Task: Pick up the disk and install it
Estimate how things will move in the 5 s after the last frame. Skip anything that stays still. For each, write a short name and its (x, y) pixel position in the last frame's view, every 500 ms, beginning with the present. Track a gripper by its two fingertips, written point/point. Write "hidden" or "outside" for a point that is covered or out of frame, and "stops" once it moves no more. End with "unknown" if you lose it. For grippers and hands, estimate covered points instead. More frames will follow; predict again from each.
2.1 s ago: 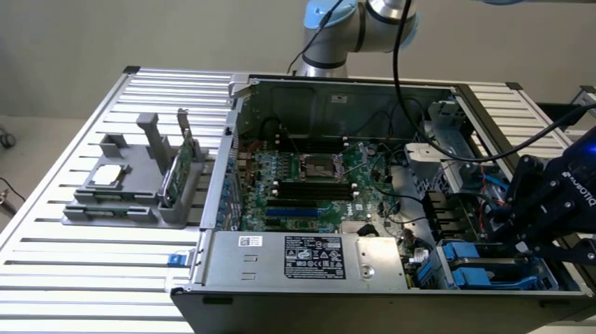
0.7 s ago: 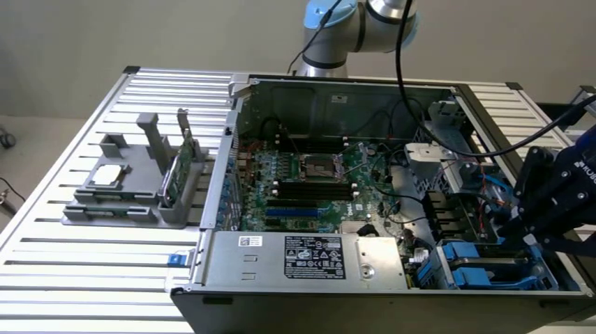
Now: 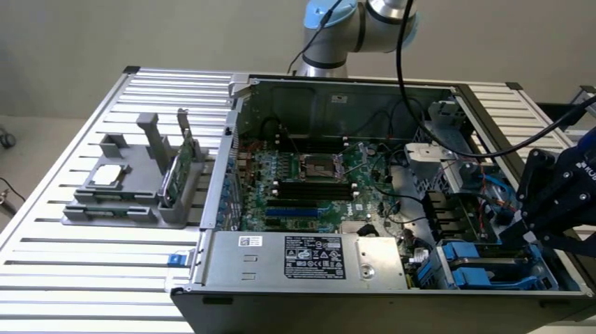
gripper: (513, 249)/(512, 249) (515, 249)/(515, 249) (515, 249)/(515, 248) (514, 247)/(514, 247) (513, 247)/(512, 246) (511, 247)/(511, 247) (510, 249)/(510, 249) (512, 247)/(512, 246) (521, 240)/(521, 240) (531, 230)/(531, 230) (534, 225)/(533, 224)

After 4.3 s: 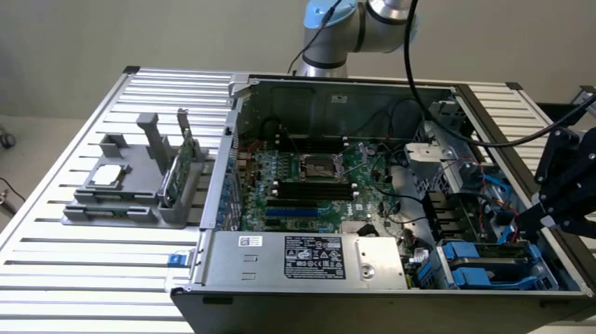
gripper: (527, 235)/(527, 234) (534, 226)/(534, 226) (531, 224)/(531, 223) (524, 230)/(518, 216) (522, 235)/(511, 211) (518, 235)/(508, 212) (510, 228)/(501, 206) (504, 226)/(495, 205) stops

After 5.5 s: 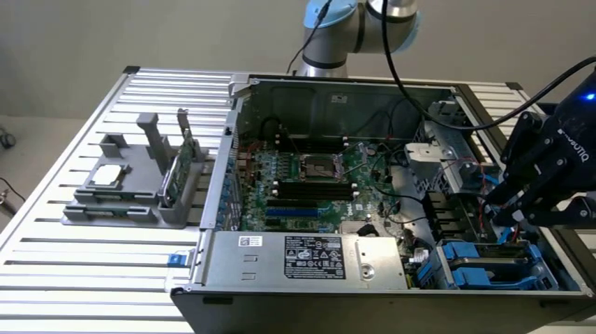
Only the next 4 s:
gripper: (504, 230)/(496, 209) (505, 230)/(497, 210) (505, 231)/(497, 211) (503, 228)/(498, 216) (499, 225)/(497, 219) (492, 225)/(491, 219) (492, 226)/(490, 221) (493, 233)/(491, 227) (494, 237)/(492, 231)

